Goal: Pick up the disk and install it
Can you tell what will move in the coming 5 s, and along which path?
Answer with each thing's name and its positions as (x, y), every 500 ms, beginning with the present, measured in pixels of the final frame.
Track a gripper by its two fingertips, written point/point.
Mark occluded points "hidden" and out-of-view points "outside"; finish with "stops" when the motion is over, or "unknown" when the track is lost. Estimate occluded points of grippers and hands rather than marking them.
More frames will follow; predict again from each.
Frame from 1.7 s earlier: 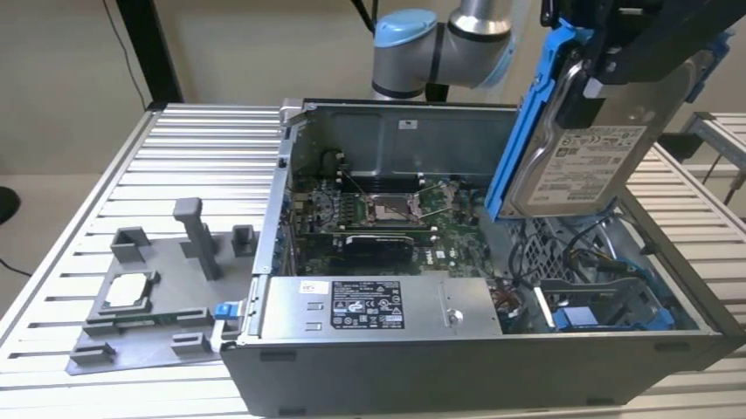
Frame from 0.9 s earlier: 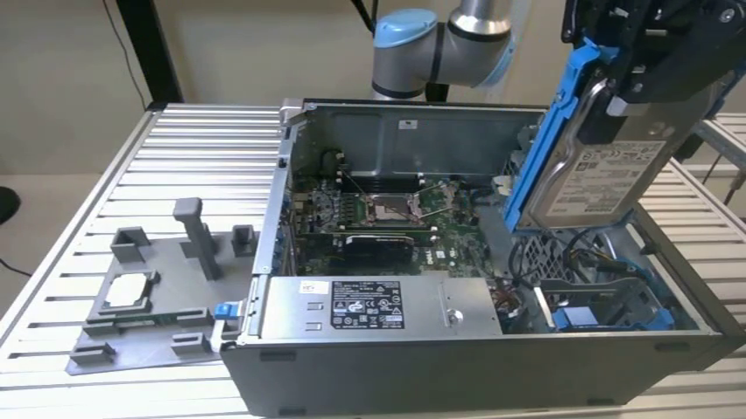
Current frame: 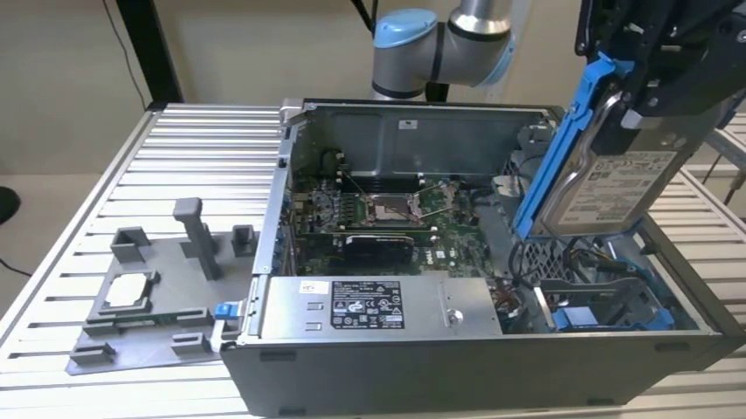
hard disk in blue caddy: (628, 150) (633, 158) (638, 166) (645, 176) (652, 184) (656, 192) (660, 202) (662, 211) (658, 217) (655, 223) (650, 230)
gripper: (597, 139)/(597, 139) (601, 147)/(601, 147) (608, 155)/(608, 155) (617, 164)/(617, 164) (625, 173)/(625, 173) (633, 182)/(633, 182) (641, 191)/(641, 191) (643, 198)/(643, 198) (639, 205)/(639, 205) (636, 212)/(636, 212) (633, 219)/(633, 219)

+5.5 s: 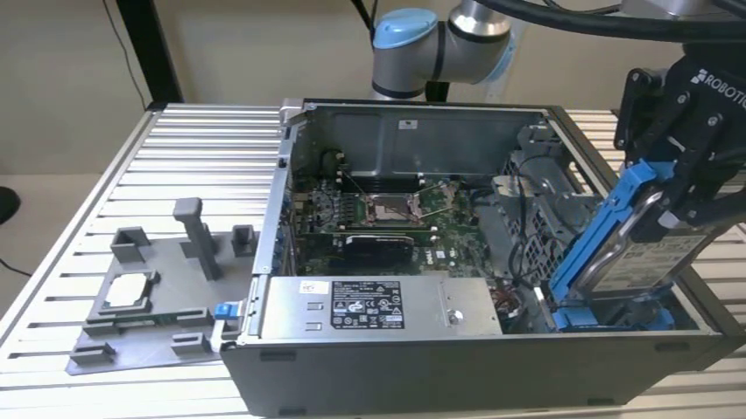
hard disk in blue caddy: (648, 233) (647, 234) (646, 234) (645, 235) (644, 235) (642, 235) (640, 237) (637, 240) (633, 245) (629, 250) (625, 255)
gripper: (633, 221)/(633, 221) (632, 223)/(632, 223) (632, 223)/(632, 223) (631, 224)/(631, 224) (630, 225)/(630, 225) (628, 224)/(628, 224) (626, 225)/(626, 225) (625, 228)/(625, 228) (621, 233)/(621, 233) (616, 240)/(616, 240) (611, 246)/(611, 246)

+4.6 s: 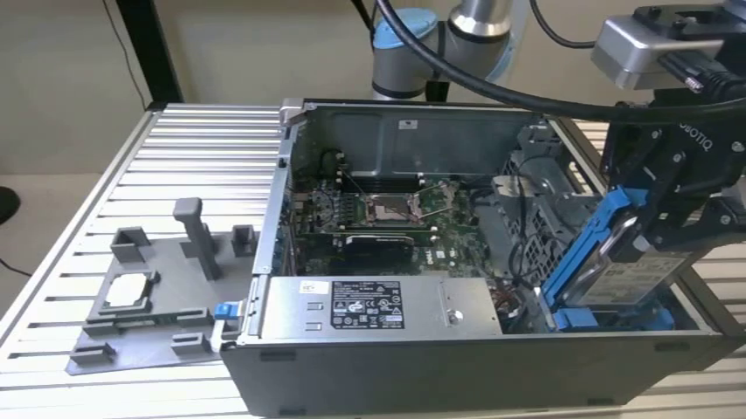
hard disk in blue caddy: (628, 251) (624, 256) (622, 260) (621, 262) (605, 289) (592, 311) stops
gripper: (615, 241)/(615, 241) (610, 247)/(610, 247) (608, 251)/(608, 251) (601, 232)/(622, 263) (592, 205)/(642, 283) (592, 204)/(641, 282) (592, 203)/(641, 281) (592, 204)/(641, 281) (592, 204)/(640, 282) (592, 208)/(638, 286) (593, 212)/(631, 289)

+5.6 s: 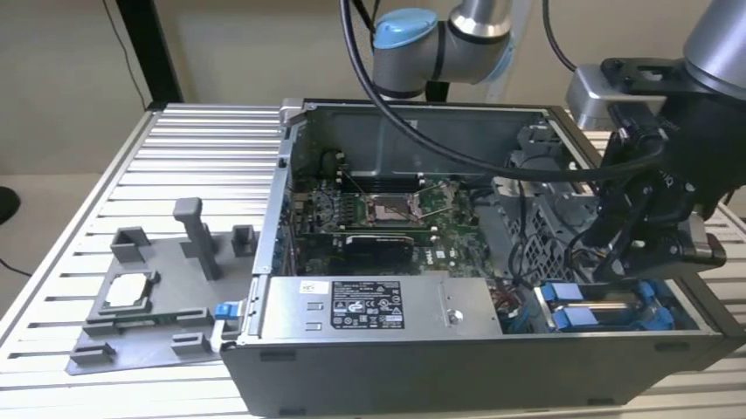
gripper: (594, 216)/(624, 292) (596, 218)/(619, 294) (597, 218)/(615, 293) (596, 215)/(610, 290) (603, 212)/(617, 285) (612, 214)/(626, 288) (611, 220)/(625, 295) (609, 223)/(623, 298) (608, 240)/(617, 285) (608, 265)/(608, 265) (608, 265)/(608, 265)

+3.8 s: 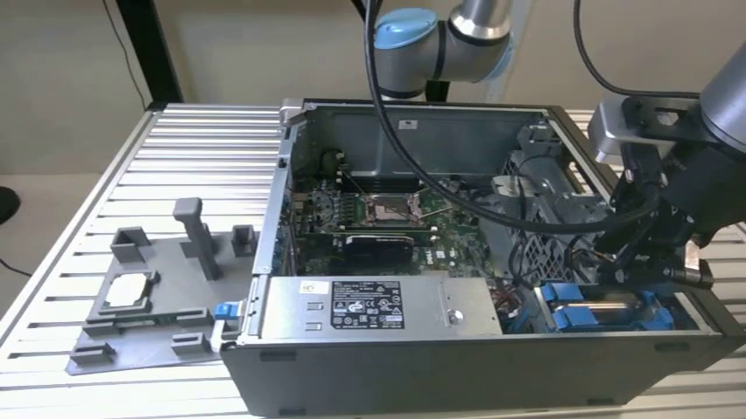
gripper: (609, 223)/(623, 298) (608, 265)/(608, 265) (608, 265)/(608, 265) (608, 265)/(608, 265) (609, 262)/(609, 262) (612, 265)/(612, 265) (616, 272)/(616, 272) (617, 277)/(617, 277) (617, 276)/(617, 276) stops

